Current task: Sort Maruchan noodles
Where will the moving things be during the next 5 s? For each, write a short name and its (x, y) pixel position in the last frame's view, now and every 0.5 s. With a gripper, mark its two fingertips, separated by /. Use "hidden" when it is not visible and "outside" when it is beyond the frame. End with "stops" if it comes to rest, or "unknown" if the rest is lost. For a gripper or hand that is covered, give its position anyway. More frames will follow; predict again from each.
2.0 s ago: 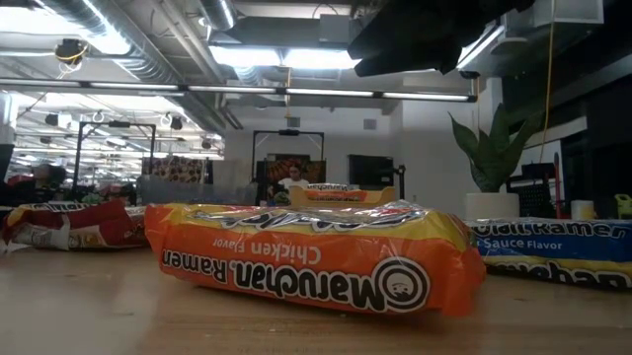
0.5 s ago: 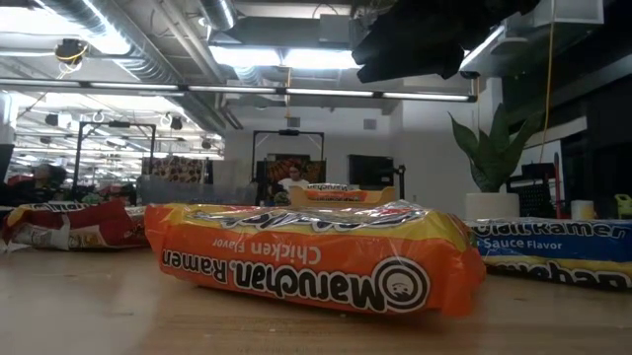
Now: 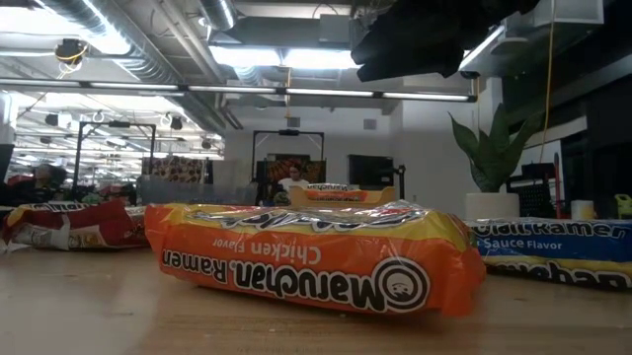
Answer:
red ramen packet: (77, 226) (77, 226) (77, 226) (77, 226) (77, 226) (88, 223) (106, 219) (111, 220) (116, 222) (113, 226) (109, 229)
robot's left gripper: outside outside (97, 43)/(112, 26) (134, 93)/(147, 79) (107, 155)/(123, 144) (94, 171)/(111, 162) (109, 169)/(126, 156) (129, 207)/(152, 184) (123, 219)/(149, 192) (127, 212)/(155, 181) (89, 221)/(121, 190)
robot's right gripper: (350, 44)/(358, 62) (329, 64)/(343, 79) (285, 84)/(301, 100) (230, 99)/(248, 110) (188, 144)/(210, 147) (171, 182)/(193, 179) (224, 224)/(242, 213) (225, 229)/(244, 218) (225, 235)/(243, 224) (229, 247)/(247, 235) (228, 246)/(247, 235)

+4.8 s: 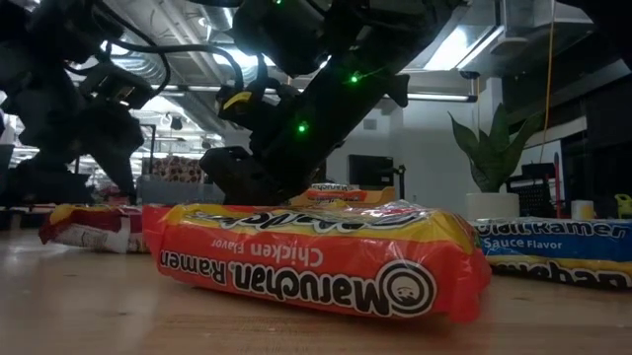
red ramen packet: (111, 229) (107, 230) (114, 222) (120, 215) (120, 215) (121, 211) (127, 198) (85, 102) hidden hidden hidden
robot's left gripper: (99, 222)/(129, 192) (96, 214)/(126, 182) (106, 208)/(134, 176) (89, 213)/(118, 182) (110, 215)/(138, 183) (129, 230)/(160, 197) (143, 215)/(159, 193) (82, 137)/(89, 104) outside outside outside
robot's right gripper: (228, 246)/(247, 235) (228, 211)/(243, 202) (182, 200)/(200, 196) (199, 215)/(215, 209) (197, 214)/(213, 208) (192, 211)/(209, 206) (197, 217)/(213, 211) (246, 151)/(256, 149) (244, 142)/(256, 141) stops

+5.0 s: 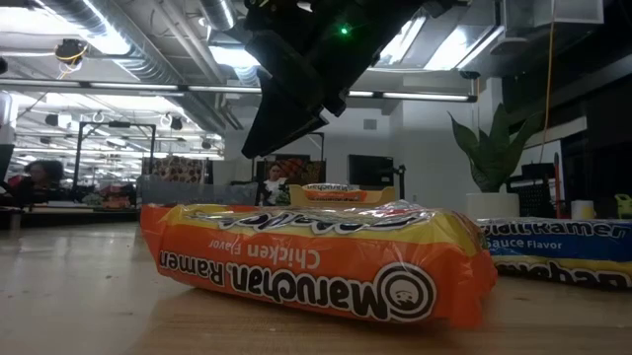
robot's left gripper: outside outside outside outside outside outside outside (176, 64)/(159, 34) (191, 32)/(183, 6) (190, 43)/(187, 18) (165, 130)/(172, 115)
robot's right gripper: (244, 140)/(257, 140) (245, 140)/(258, 140) (247, 142)/(259, 141) (254, 148)/(265, 146) (252, 148)/(264, 148) (253, 148)/(264, 148) (257, 148)/(270, 146) (233, 133)/(248, 138) (220, 184)/(235, 187) (226, 213)/(241, 213) (226, 222)/(242, 220)

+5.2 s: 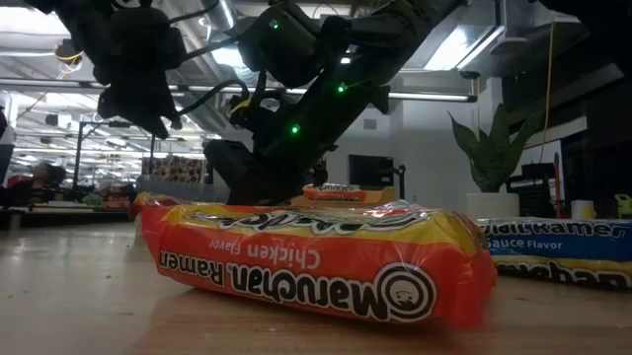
orange chicken ramen packet: (321, 262) (321, 262) (321, 262) (321, 262) (322, 263) (322, 263) (323, 263) (323, 263) (346, 274) (390, 288) (390, 288)
red ramen packet: (185, 218) (186, 218) (187, 218) (188, 218) (192, 208) (193, 205) (193, 204) (194, 207) (197, 200) (204, 155) (91, 6)
robot's left gripper: (163, 141)/(172, 126) (165, 130)/(173, 108) (169, 109)/(179, 90) (170, 165)/(183, 143) (153, 200)/(171, 178) (170, 192)/(187, 164) (180, 209)/(197, 179) (178, 226)/(194, 200) (186, 201)/(194, 184) (187, 148)/(192, 127) outside
robot's right gripper: (232, 230)/(248, 226) (238, 234)/(255, 228) (240, 238)/(256, 232) (241, 242)/(257, 236) (243, 247)/(257, 237) (244, 247)/(258, 237) (244, 247)/(258, 237) (244, 248)/(257, 237) (249, 218)/(261, 209) (296, 135)/(303, 128) (327, 91)/(333, 87)

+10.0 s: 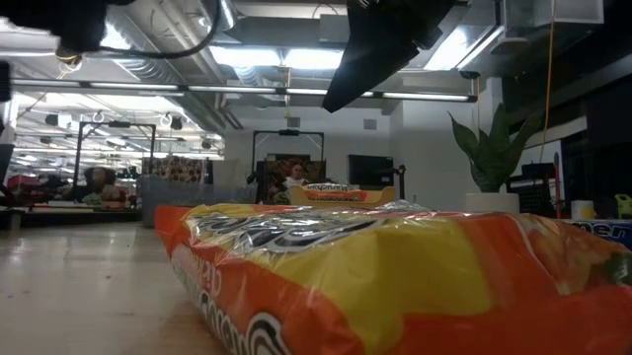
blue soy sauce ramen packet: (387, 220) (387, 220) (387, 220) (387, 220) (387, 220) (387, 220) (393, 220) (392, 220) (391, 220) (382, 220) (338, 206)
robot's left gripper: outside (42, 2)/outside (237, 95)/(247, 76) (294, 61)/(298, 33) (294, 73)/(299, 44) (289, 76)/(294, 48) (282, 81)/(286, 53) (282, 83)/(286, 55) (284, 85)/(288, 60) (288, 113)/(296, 94) (296, 162)/(310, 149)
robot's right gripper: (326, 95)/(332, 95) (317, 34)/(326, 39) (421, 23)/(431, 24) (349, 106)/(358, 111) (314, 194)/(320, 187) (320, 217)/(328, 205) (326, 221)/(328, 204) (326, 200)/(332, 182) (349, 198)/(356, 199) (363, 212)/(366, 213) (377, 225)/(380, 225)

